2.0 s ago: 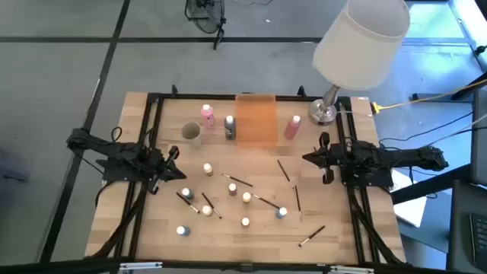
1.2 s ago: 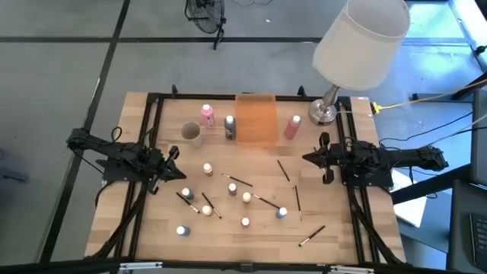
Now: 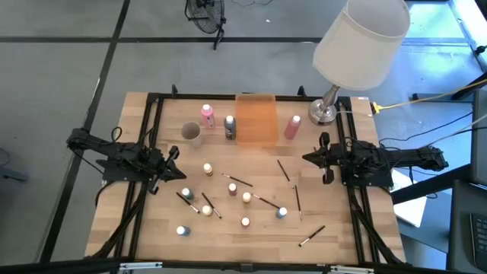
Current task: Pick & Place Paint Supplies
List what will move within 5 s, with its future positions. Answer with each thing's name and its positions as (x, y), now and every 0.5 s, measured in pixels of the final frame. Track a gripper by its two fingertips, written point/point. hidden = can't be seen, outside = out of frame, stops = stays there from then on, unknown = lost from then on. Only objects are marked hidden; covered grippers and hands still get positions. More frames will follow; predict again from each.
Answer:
robot's left gripper: (186, 178)/(186, 178) (186, 178)/(186, 178) (188, 171)/(188, 171) (183, 166)/(183, 166) (183, 166)/(183, 166) (183, 166)/(183, 166) (184, 165)/(184, 165) (184, 164)/(184, 164) (187, 157)/(185, 159) (186, 147)/(181, 150) (186, 146)/(181, 149)
robot's right gripper: (303, 157)/(302, 157) (303, 159)/(303, 158) (308, 160)/(308, 160) (306, 146)/(306, 146) (330, 147)/(329, 146) (309, 157)/(309, 157) (292, 165)/(294, 160) (297, 154)/(308, 144) (292, 149)/(305, 140) (290, 143)/(305, 136) (289, 135)/(304, 129)

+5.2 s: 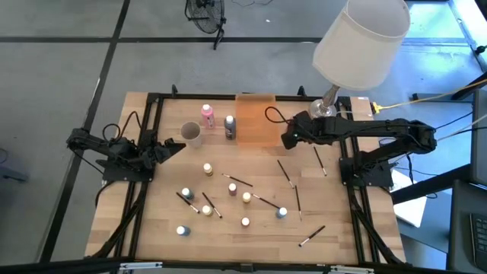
red paint bottle: (292, 128) hidden hidden (292, 128) (292, 128) (292, 128) (287, 124) (278, 116) (267, 108) (267, 106) (267, 103)
robot's right gripper: (289, 134)/(303, 128) (287, 132)/(301, 125) (284, 129)/(298, 122) (286, 125)/(299, 119) (288, 124)/(296, 120) (287, 127)/(295, 122) (281, 121)/(289, 117) (274, 113)/(282, 108) (262, 106)/(271, 101) (259, 103)/(267, 98) (262, 97)/(270, 93)

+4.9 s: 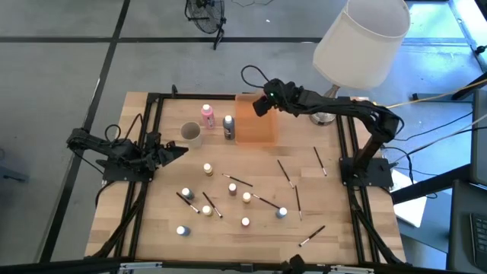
robot's right gripper: (262, 97)/(270, 93) (262, 96)/(270, 92) (264, 98)/(272, 94) (265, 97)/(273, 94) (264, 99)/(274, 94) (262, 103)/(271, 97) (264, 101)/(275, 95) (264, 102)/(275, 96) (263, 100)/(274, 93) (258, 93)/(269, 86) (250, 93)/(260, 84)

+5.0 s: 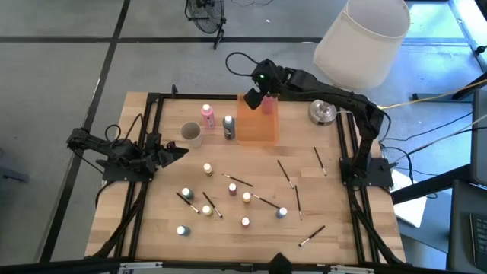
robot's left gripper: (189, 151)/(184, 155) (189, 151)/(184, 155) (188, 149)/(184, 154) (188, 148)/(185, 154) (186, 150)/(181, 154) (172, 140)/(163, 145) (186, 144)/(179, 151) (202, 163)/(195, 172) (200, 166)/(195, 177) (198, 170)/(193, 181) (198, 173)/(192, 184)
robot's right gripper: (250, 93)/(260, 84) (253, 131)/(255, 119) (273, 175)/(274, 162) (284, 204)/(286, 189) (304, 231)/(298, 215) (318, 248)/(313, 233) (328, 268)/(322, 254) (317, 264)/(311, 253) (308, 253)/(303, 243) (305, 250)/(299, 240) (304, 250)/(298, 241)

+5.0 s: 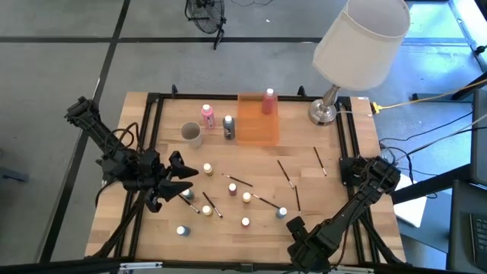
black paintbrush: hidden hidden hidden hidden hidden hidden hidden hidden (224, 190) (220, 182) (216, 175)
robot's left gripper: (198, 173)/(192, 184) (199, 174)/(193, 186) (199, 174)/(193, 186) (199, 174)/(193, 186) (199, 175)/(194, 187) (205, 182)/(200, 193) (209, 192)/(206, 207) (218, 191)/(216, 208) (225, 172)/(224, 188) (226, 168)/(225, 185) (227, 160)/(228, 177)
robot's right gripper: (304, 250)/(298, 241) (302, 249)/(298, 241) (300, 247)/(299, 244) (299, 245)/(299, 245) (301, 241)/(301, 241) (296, 242)/(296, 242) (267, 243)/(267, 243) (236, 206)/(236, 206) (224, 189)/(224, 189) (219, 182)/(219, 182) (216, 171)/(216, 171)

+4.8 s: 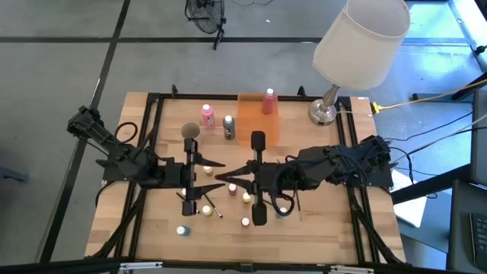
black paintbrush: (217, 177) (215, 172) (215, 167) (216, 163) (209, 152) (196, 136) (180, 122) (175, 124) stops
robot's left gripper: (226, 165)/(226, 182) (229, 153)/(230, 169) (230, 153)/(231, 166) (231, 159)/(231, 161) (228, 155)/(228, 157) (210, 133)/(211, 135) (182, 117)/(183, 118) (178, 122)/(179, 123) (177, 126)/(178, 127) (175, 123)/(176, 123) (180, 123)/(181, 124)
robot's right gripper: (217, 176)/(217, 176) (215, 169)/(215, 169) (215, 166)/(215, 166) (215, 165)/(215, 165) (217, 177)/(217, 172) (246, 177)/(248, 161) (283, 198)/(282, 183) (287, 198)/(287, 184) (287, 198)/(287, 183) (282, 187)/(283, 173) (275, 174)/(277, 161)

